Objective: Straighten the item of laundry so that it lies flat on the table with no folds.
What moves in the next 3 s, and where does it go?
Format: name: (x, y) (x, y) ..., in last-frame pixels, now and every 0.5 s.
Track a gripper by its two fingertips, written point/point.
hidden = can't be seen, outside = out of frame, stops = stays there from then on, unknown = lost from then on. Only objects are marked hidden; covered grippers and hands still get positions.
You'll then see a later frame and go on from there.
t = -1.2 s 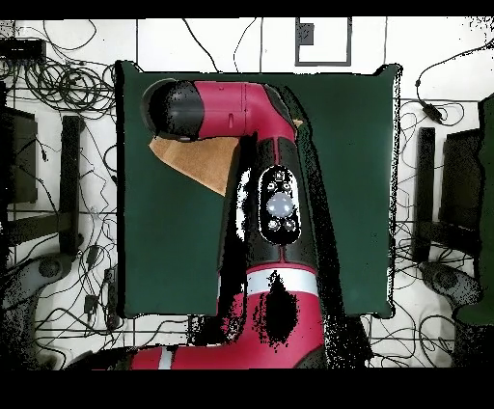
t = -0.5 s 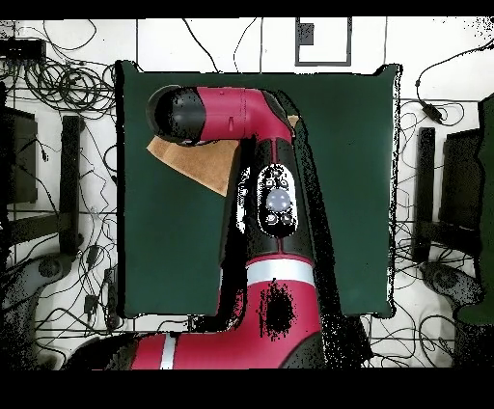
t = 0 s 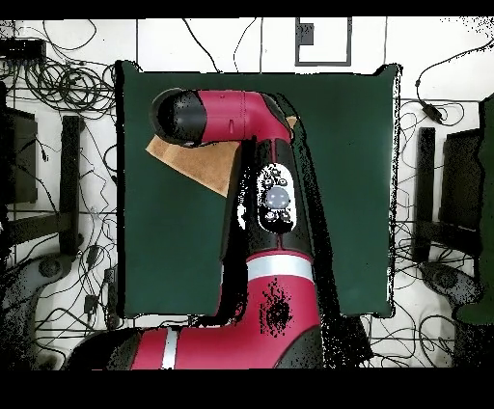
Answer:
gripper: (201, 111)/(205, 110) (197, 105)/(213, 102) (198, 104)/(215, 101) (198, 103)/(214, 100) (198, 103)/(214, 100) (199, 108)/(215, 105) (213, 124)/(229, 122)

